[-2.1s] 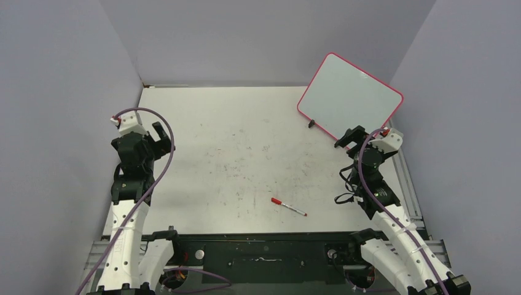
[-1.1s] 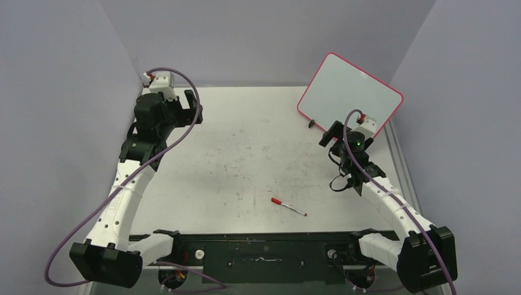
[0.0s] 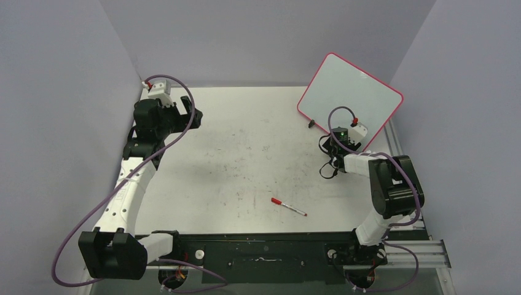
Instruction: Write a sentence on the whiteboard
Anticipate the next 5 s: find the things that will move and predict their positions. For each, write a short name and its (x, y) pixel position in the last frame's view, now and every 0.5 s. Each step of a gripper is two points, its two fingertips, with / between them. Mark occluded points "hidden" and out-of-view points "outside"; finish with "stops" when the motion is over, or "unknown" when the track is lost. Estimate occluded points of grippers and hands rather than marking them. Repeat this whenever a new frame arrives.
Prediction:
red-framed whiteboard: (349, 102) (349, 102) (349, 102) (349, 102) (330, 105) (311, 109) (303, 120) stops
robot's left gripper: (178, 116)/(201, 113) (179, 116)/(202, 113) (179, 116)/(202, 113) (179, 116)/(202, 113) (180, 117)/(203, 113) (184, 117)/(206, 114) (196, 118)/(218, 118) (209, 126)/(232, 131) (244, 144)/(259, 164) (269, 180)/(275, 199) (279, 188)/(283, 205)
robot's right gripper: (332, 143)/(342, 151) (333, 141)/(341, 147) (336, 142)/(340, 145) (335, 143)/(339, 145) (328, 144)/(332, 146) (311, 150)/(314, 151) (308, 162)/(312, 162) (302, 164)/(314, 166) (303, 163)/(323, 166) (317, 159)/(338, 164) (322, 158)/(345, 164)

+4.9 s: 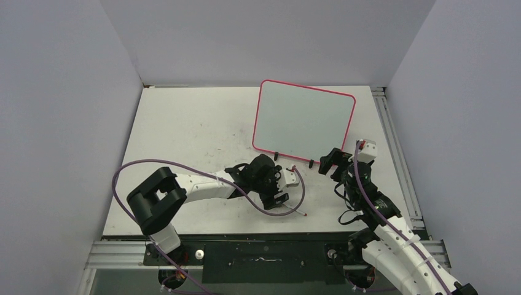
white marker pen: (290, 207) (290, 207) (291, 207) (290, 200) (282, 200) (282, 200) (282, 200) (282, 200) (282, 196) (282, 187) (282, 177)
robot's left gripper: (278, 188)/(282, 205) (283, 193)/(286, 208) (284, 196)/(285, 204) (282, 200)/(283, 202) (274, 201)/(278, 205) (271, 191)/(284, 204) (267, 200)/(274, 208) (267, 206)/(274, 214) (269, 207)/(272, 211) (270, 202)/(271, 203) (268, 177)/(270, 179)
robot's right gripper: (322, 158)/(345, 164) (322, 159)/(346, 165) (324, 159)/(347, 165) (326, 159)/(349, 165) (327, 157)/(350, 164) (328, 154)/(352, 160) (328, 156)/(352, 162) (328, 156)/(352, 162) (328, 156)/(352, 162) (327, 153)/(352, 158) (312, 143)/(335, 143)

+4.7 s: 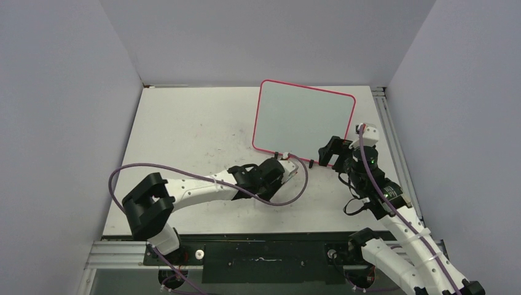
white marker pen: (282, 183) (282, 174) (282, 169) (286, 179) (287, 183) (287, 185) (287, 176) (289, 165) (289, 161) (287, 160) (287, 164)
red marker cap: hidden hidden (270, 177) (273, 187) (274, 191) (274, 193) (274, 182) (274, 167) (274, 161) (272, 160) (273, 165)
robot's left gripper: (271, 193)/(272, 194) (265, 176)/(266, 178) (266, 180)/(267, 182) (271, 189)/(271, 191) (271, 191)/(272, 193) (271, 192)/(271, 194) (265, 174)/(274, 193) (258, 158)/(273, 169) (271, 162)/(279, 169) (272, 162)/(278, 169) (275, 163)/(279, 167)
robot's right gripper: (320, 150)/(344, 154) (311, 140)/(332, 139) (297, 163)/(309, 159) (287, 175)/(291, 172) (285, 179)/(288, 176) (285, 182)/(286, 180) (285, 177)/(287, 176) (293, 155)/(295, 154) (296, 155)/(298, 154) (293, 155)/(295, 154) (292, 160)/(293, 159)

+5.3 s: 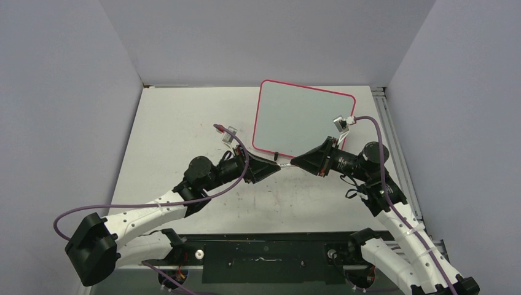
white marker pen: (287, 165) (287, 166) (287, 167) (287, 169) (287, 172) (287, 174) (287, 175) (288, 173) (293, 165) (309, 152) (309, 154)
red marker cap: (274, 166) (273, 167) (272, 168) (272, 170) (272, 172) (272, 174) (272, 174) (265, 173) (253, 172) (244, 175) hidden
robot's left gripper: (277, 163)/(280, 166) (276, 162)/(278, 164) (273, 163)/(275, 165) (272, 165)/(273, 166) (272, 168)/(272, 169) (272, 169)/(272, 170) (272, 169)/(272, 170) (260, 164)/(261, 165) (249, 164)/(250, 165) (242, 171)/(245, 172) (241, 187)/(244, 187)
robot's right gripper: (292, 160)/(293, 159) (292, 161)/(293, 160) (292, 162)/(293, 161) (291, 170)/(295, 165) (292, 172)/(293, 167) (292, 173)/(292, 171) (292, 174)/(292, 173) (295, 172)/(295, 170) (300, 167)/(301, 165) (313, 153)/(316, 152) (311, 154)/(314, 154)

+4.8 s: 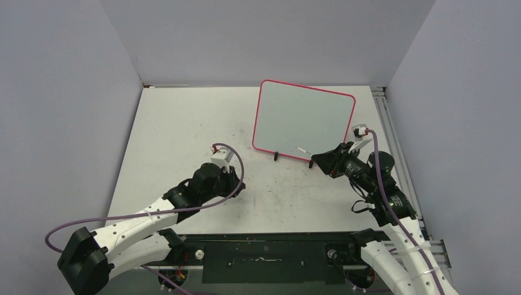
red-framed whiteboard: (302, 122) (302, 122) (302, 122) (302, 122) (302, 122) (302, 122) (302, 122) (302, 122) (302, 124) (302, 129) (303, 138)
white marker pen: (309, 154) (307, 153) (305, 152) (308, 151) (314, 150) (324, 150) (335, 150) stops
robot's left gripper: (241, 183)/(244, 184) (243, 188)/(246, 188) (240, 194)/(244, 194) (227, 191)/(247, 193) (233, 166)/(255, 170) (261, 162)/(278, 165) (274, 159)/(286, 161) (273, 156)/(282, 157) (274, 156)/(277, 156) (276, 162)/(279, 163) (276, 175)/(280, 175)
robot's right gripper: (313, 156)/(316, 155) (307, 153)/(310, 152) (306, 153)/(309, 152) (307, 153)/(310, 153) (317, 150)/(320, 149) (334, 150)/(338, 150) stops

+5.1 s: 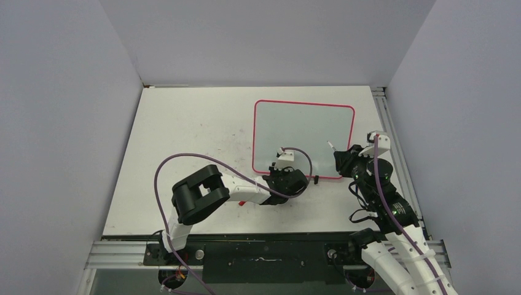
white marker pen: (337, 152) (337, 152) (336, 152) (331, 150) (313, 140) (299, 135) (284, 132) (279, 128) (278, 126) stops
robot's left gripper: (276, 177)/(280, 177) (278, 189)/(287, 191) (266, 198)/(289, 205) (257, 169)/(279, 179) (243, 134)/(258, 139) (256, 132)/(263, 135) (256, 128)/(259, 129) stops
robot's right gripper: (335, 152)/(339, 153) (335, 153)/(339, 153) (335, 153)/(339, 153) (333, 152)/(336, 152) (316, 143)/(319, 143) (302, 137)/(304, 136) (286, 133)/(289, 132) (278, 128)/(281, 127) (276, 126)/(279, 125) stops

